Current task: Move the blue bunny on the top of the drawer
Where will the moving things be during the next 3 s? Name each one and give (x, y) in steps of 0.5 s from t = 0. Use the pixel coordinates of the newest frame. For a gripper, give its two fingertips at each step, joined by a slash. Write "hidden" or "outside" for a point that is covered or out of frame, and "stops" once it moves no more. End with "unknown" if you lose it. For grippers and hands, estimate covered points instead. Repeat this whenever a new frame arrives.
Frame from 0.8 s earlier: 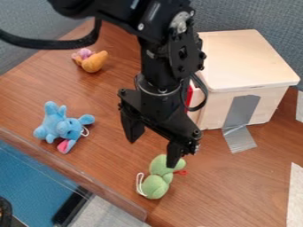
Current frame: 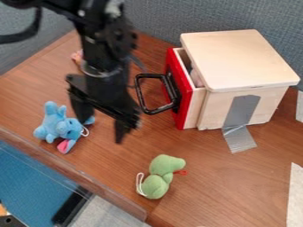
blue plush bunny: (62, 126) (62, 126) (64, 128) (83, 123) (148, 83) (201, 61) (225, 56)
black robot gripper: (83, 123)/(119, 143) (56, 124)/(89, 141) (53, 131)/(74, 143) (70, 129)/(81, 134) (136, 86)/(144, 90) (190, 64)/(198, 68) (211, 60)/(225, 65)

